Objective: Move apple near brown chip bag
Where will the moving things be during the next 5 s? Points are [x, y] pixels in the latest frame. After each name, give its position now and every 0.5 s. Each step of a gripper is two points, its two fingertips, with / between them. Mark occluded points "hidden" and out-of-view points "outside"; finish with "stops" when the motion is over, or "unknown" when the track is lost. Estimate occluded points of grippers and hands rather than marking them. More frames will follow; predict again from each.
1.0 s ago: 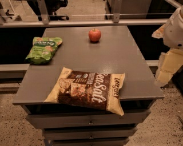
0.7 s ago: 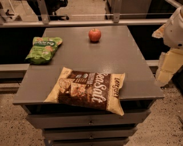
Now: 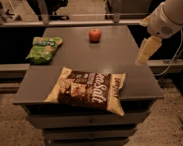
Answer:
robot gripper: [138, 63]/[141, 23] [126, 54]/[132, 18] [119, 52]/[127, 19] [108, 50]/[120, 20] [96, 47]/[110, 23] [87, 45]/[104, 24] [87, 43]/[105, 23] [89, 41]/[105, 25] [92, 37]/[100, 28] [91, 38]/[97, 29] [95, 37]/[100, 28]

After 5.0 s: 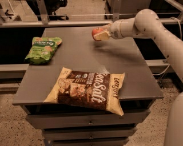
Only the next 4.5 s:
red apple: [98, 34] [104, 40] [105, 48] [105, 56] [104, 61] [104, 64] [104, 65] [105, 66] [106, 67] [107, 66]
robot gripper: [95, 37]/[100, 28] [102, 44]/[105, 33] [105, 53]/[106, 40] [106, 61]/[105, 47] [106, 68]/[103, 52] [107, 71]/[102, 55] [108, 72]/[102, 56] [117, 73]/[107, 49] [126, 75]/[113, 43] [130, 66]/[124, 36]

